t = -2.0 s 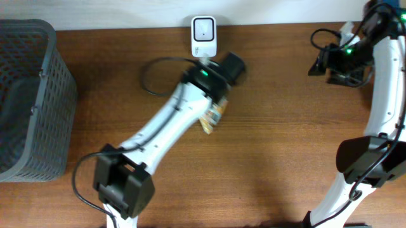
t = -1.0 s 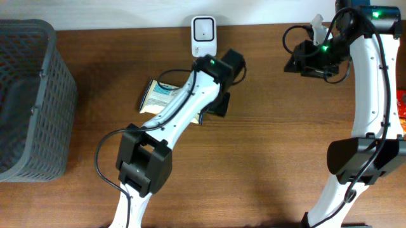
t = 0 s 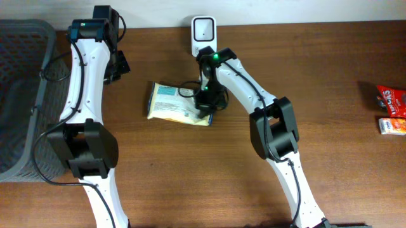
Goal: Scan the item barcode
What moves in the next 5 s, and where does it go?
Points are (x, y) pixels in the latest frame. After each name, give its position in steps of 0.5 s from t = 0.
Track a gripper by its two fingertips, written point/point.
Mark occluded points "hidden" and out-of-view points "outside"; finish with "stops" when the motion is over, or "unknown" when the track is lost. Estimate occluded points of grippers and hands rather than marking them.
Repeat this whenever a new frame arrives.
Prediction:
yellow snack bag with blue edges: (181, 104) (201, 108) (214, 108) (218, 107) (218, 108) (218, 108) (220, 108) (222, 109) (223, 110) (175, 84) (126, 57)
robot's left gripper: (112, 81)/(112, 81) (173, 97)/(173, 97) (169, 117)/(169, 117) (170, 102)/(184, 99) (197, 106)/(197, 106) (183, 110)/(183, 110) (182, 102)/(183, 102) (180, 94)/(198, 94) (193, 105)/(201, 105) (177, 86)/(177, 86) (123, 54)/(123, 54)
robot's right gripper: (202, 117)/(202, 117) (233, 106)/(233, 106) (234, 107)/(235, 107) (236, 96)/(245, 96) (221, 114)/(222, 114) (237, 111)/(245, 111) (251, 114)/(264, 114) (251, 97)/(280, 98) (257, 95)/(287, 94) stops

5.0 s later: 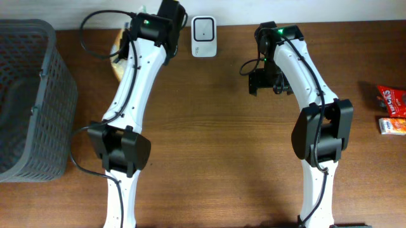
yellow snack bag with blue edges: (126, 57) (148, 78) (134, 87) (173, 98) (171, 98) (171, 98) (186, 101) (189, 97) (197, 62) (207, 33) (223, 37)
robot's left gripper: (123, 54)/(123, 54) (117, 59)/(117, 59) (152, 81)/(152, 81) (171, 87)/(199, 88) (85, 65)/(114, 48) stops
robot's right gripper: (258, 95)/(287, 94) (258, 95)/(287, 94) (258, 95)/(287, 94) (256, 90)/(285, 89) (189, 84)/(204, 71) (169, 105)/(177, 91) (188, 109)/(203, 95) (191, 99)/(192, 99) (201, 67)/(201, 67) (213, 35)/(213, 35) (217, 44)/(217, 44)

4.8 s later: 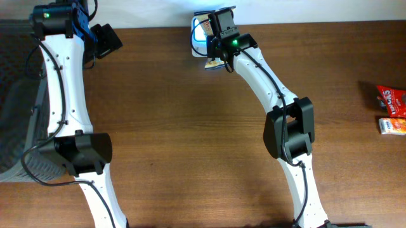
yellow snack bag with blue edges: (216, 38) (234, 36) (344, 76) (364, 84) hidden (362, 82) stops
robot's right gripper: (219, 44)/(219, 44) (222, 46)/(222, 46) (379, 68)/(394, 81) (353, 55)/(378, 75) (301, 91)/(340, 96) (290, 162)/(324, 164) (283, 149)/(317, 138) (280, 139)/(315, 129) (283, 140)/(316, 135) (289, 138)/(322, 137) (289, 138)/(323, 136)

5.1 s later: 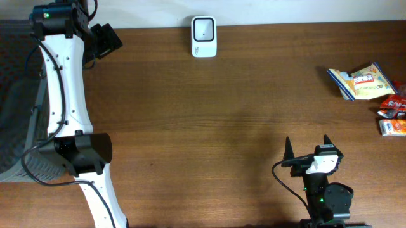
robot's left gripper: (87, 66)/(116, 48) (88, 71)/(118, 54) (89, 56)/(130, 51) (101, 131)/(137, 127) (94, 151)/(128, 145) (97, 146)/(131, 142) (100, 146)/(134, 143) stops

